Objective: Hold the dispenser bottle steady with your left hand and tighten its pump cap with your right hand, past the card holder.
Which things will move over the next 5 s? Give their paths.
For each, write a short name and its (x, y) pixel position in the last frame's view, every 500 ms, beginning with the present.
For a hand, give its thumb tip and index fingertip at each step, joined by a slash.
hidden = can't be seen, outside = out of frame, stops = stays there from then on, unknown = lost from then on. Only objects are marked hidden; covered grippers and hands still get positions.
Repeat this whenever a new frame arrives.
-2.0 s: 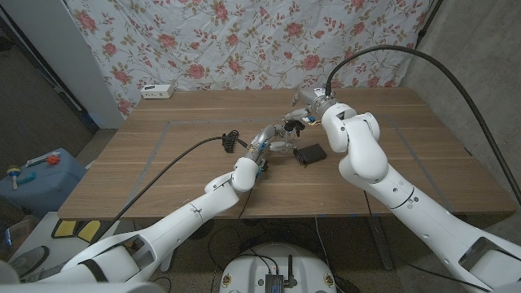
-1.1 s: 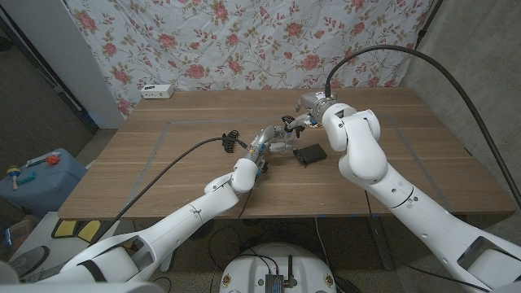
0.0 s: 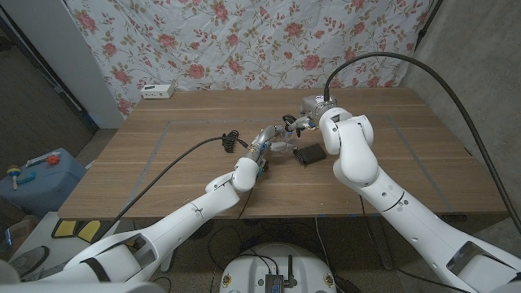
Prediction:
right robot hand: (289, 129)/(300, 116) (287, 126)/(300, 116) (286, 124)/(301, 116) (283, 120)/(302, 114) (282, 117)/(302, 112) (284, 116)/(302, 111) (286, 115)/(302, 111) (288, 115)/(302, 110) (288, 114)/(302, 109) (285, 112)/(303, 108) (283, 112)/(303, 106)

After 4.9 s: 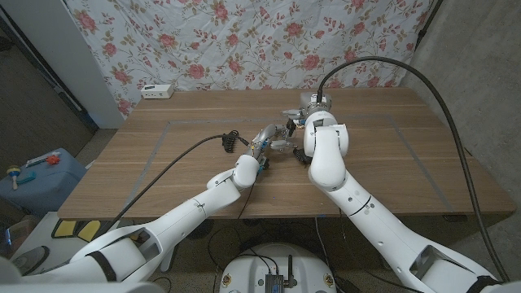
right robot hand: (282, 112)/(303, 107) (283, 111)/(302, 104) (287, 112)/(301, 103) (291, 114)/(299, 102) (297, 118)/(297, 100) (304, 121)/(296, 99) (304, 124)/(292, 102) (302, 126)/(289, 105) (301, 127)/(288, 108) (300, 128)/(289, 111) (299, 129)/(290, 114)

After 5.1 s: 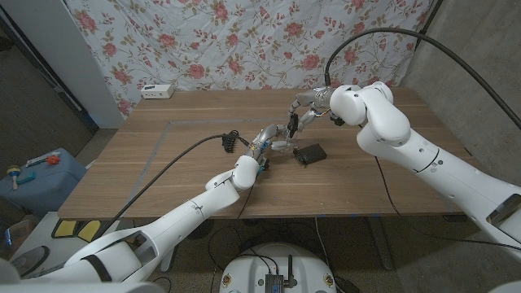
right robot hand: (299, 129)/(291, 115) (298, 129)/(290, 115) (295, 129)/(290, 115) (291, 127)/(290, 114) (290, 128)/(290, 115) (287, 129)/(291, 116) (285, 127)/(293, 114) (284, 125)/(294, 113) (283, 123)/(295, 112) (284, 120)/(296, 110) (287, 117)/(296, 105)

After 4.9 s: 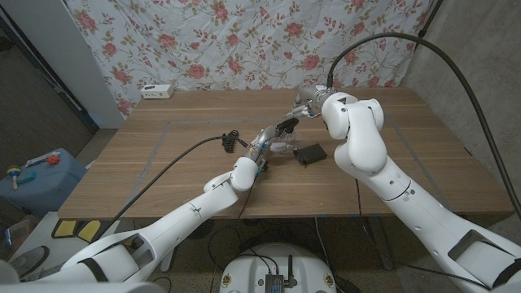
right robot hand: (287, 116)/(296, 105) (290, 120)/(293, 107) (290, 127)/(292, 107) (289, 132)/(290, 110) (288, 133)/(290, 113) (287, 132)/(291, 114) (286, 131)/(292, 116) (283, 130)/(291, 116) (280, 128)/(292, 115) (278, 125)/(294, 113) (277, 124)/(294, 112)

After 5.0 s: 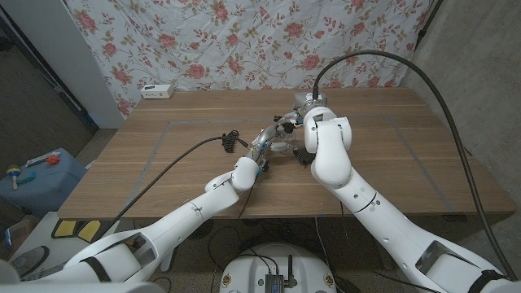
right robot hand: (277, 124)/(294, 112) (277, 122)/(294, 111) (278, 120)/(293, 110) (278, 119)/(293, 109) (279, 117)/(292, 108) (280, 116)/(291, 107) (283, 114)/(294, 107) (283, 113)/(295, 106) (279, 110)/(296, 105) (276, 106)/(298, 102) (281, 108)/(302, 100)

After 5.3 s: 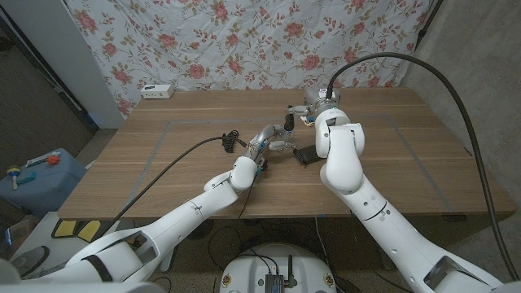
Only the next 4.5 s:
right robot hand: (286, 111)/(304, 101) (293, 116)/(301, 101) (296, 120)/(297, 100) (300, 122)/(293, 101) (300, 123)/(288, 103) (297, 125)/(285, 108) (299, 126)/(287, 110) (300, 127)/(288, 111) (298, 129)/(287, 112) (296, 130)/(286, 114)

